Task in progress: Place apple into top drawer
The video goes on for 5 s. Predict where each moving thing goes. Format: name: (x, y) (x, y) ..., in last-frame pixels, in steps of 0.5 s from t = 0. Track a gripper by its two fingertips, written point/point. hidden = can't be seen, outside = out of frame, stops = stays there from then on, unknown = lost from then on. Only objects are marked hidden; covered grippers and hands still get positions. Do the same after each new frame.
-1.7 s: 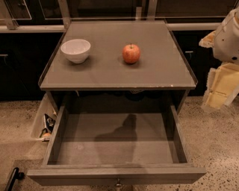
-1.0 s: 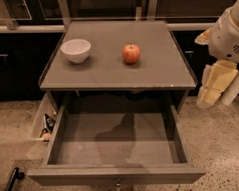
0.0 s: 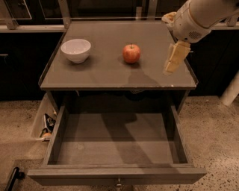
robot gripper with yellow fingers: (167, 73)/(163, 19) (166, 73)/(163, 18) (159, 71)/(160, 19) (148, 69)/(155, 22) (140, 69)/(150, 29) (135, 70)/(146, 35) (132, 68)/(145, 36) (130, 66)/(143, 36) (126, 65)/(139, 37) (124, 64)/(135, 40) (123, 61)/(131, 43)

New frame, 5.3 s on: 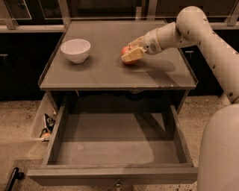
red apple: (130, 56) (131, 55) (132, 55) (136, 56) (144, 58) (149, 74) (149, 95) (144, 109) (142, 110) (135, 122) (131, 129)
robot gripper with yellow fingers: (123, 59)/(129, 45) (124, 59)/(130, 45) (125, 59)/(131, 44) (128, 60)/(135, 44) (136, 64)/(143, 45) (140, 81)/(147, 61) (140, 102)/(147, 82) (135, 118)/(142, 96) (133, 119)/(140, 98) (127, 129)/(134, 109) (123, 137)/(129, 118)

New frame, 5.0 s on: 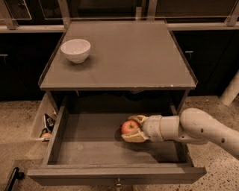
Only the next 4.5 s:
red apple: (131, 129) (130, 132) (130, 134) (129, 135) stops
robot gripper with yellow fingers: (123, 137)/(129, 118) (123, 139)/(129, 121) (122, 140)/(128, 122) (122, 142)/(127, 123) (124, 146)/(132, 119) (128, 151)/(139, 113) (134, 150)/(146, 106) (142, 141)/(152, 94) (150, 134)/(155, 86) (155, 122)/(159, 69)

